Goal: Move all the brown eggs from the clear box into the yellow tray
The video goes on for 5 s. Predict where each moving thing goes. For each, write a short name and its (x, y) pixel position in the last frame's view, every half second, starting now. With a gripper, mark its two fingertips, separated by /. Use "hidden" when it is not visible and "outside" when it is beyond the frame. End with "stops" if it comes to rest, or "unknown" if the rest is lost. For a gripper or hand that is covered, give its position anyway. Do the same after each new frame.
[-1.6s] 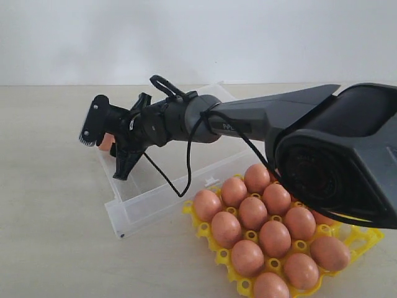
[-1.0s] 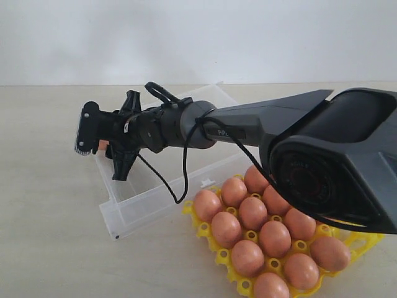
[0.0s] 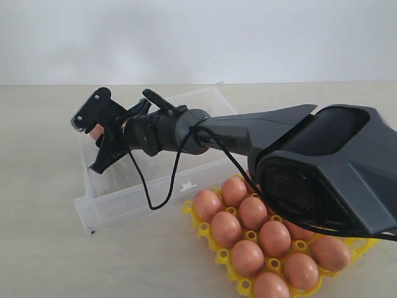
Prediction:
brown egg: (99, 132) (99, 133) (100, 135) (100, 137) (99, 138) (98, 139) (97, 140) (97, 140) (100, 143) hidden (92, 139)
robot's right gripper: (103, 144)/(114, 129) (99, 140)/(111, 129) (102, 150)/(116, 138) (83, 126)/(117, 126) (92, 122)/(108, 125) (84, 121)/(115, 127) (94, 125)/(117, 135) (96, 124)/(112, 128) (92, 137)/(120, 131) (74, 133)/(104, 127) (82, 132)/(108, 136)

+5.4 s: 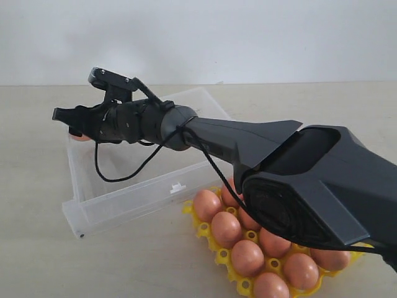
brown egg: (81, 133) (84, 137) (82, 140) (87, 140) hidden (83, 140) (92, 142) hidden hidden (256, 28) hidden
robot's right gripper: (74, 124)/(99, 129) (84, 123)/(87, 124) (86, 126)/(91, 127) (76, 137)/(98, 118) (75, 150)/(78, 120) (83, 152)/(90, 130) (80, 144)/(98, 131) (43, 115)/(67, 105) (22, 54)/(52, 46) (234, 29)/(262, 30) outside

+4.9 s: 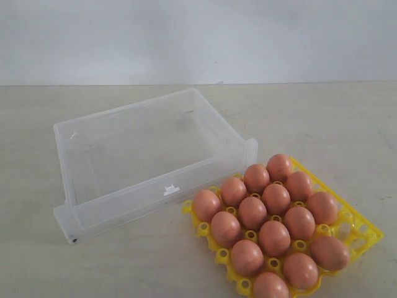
brown egg: hidden (381, 55) (355, 62) (348, 99) (355, 172) (353, 201) (362, 229) (362, 227) (361, 221) (356, 226) (352, 230)
robot's right gripper: outside outside outside/(355, 2) (319, 111)/(327, 119) (354, 156)/(362, 168) (340, 198)/(351, 198) (349, 229)/(367, 228) (348, 221)/(365, 220) (349, 213)/(367, 211) (345, 217)/(362, 217) (344, 215)/(361, 215)

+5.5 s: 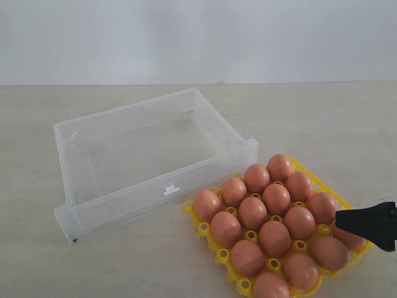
robot's right gripper: (338, 217)/(361, 216) (348, 166)/(371, 173) outside outside outside outside outside outside outside outside outside

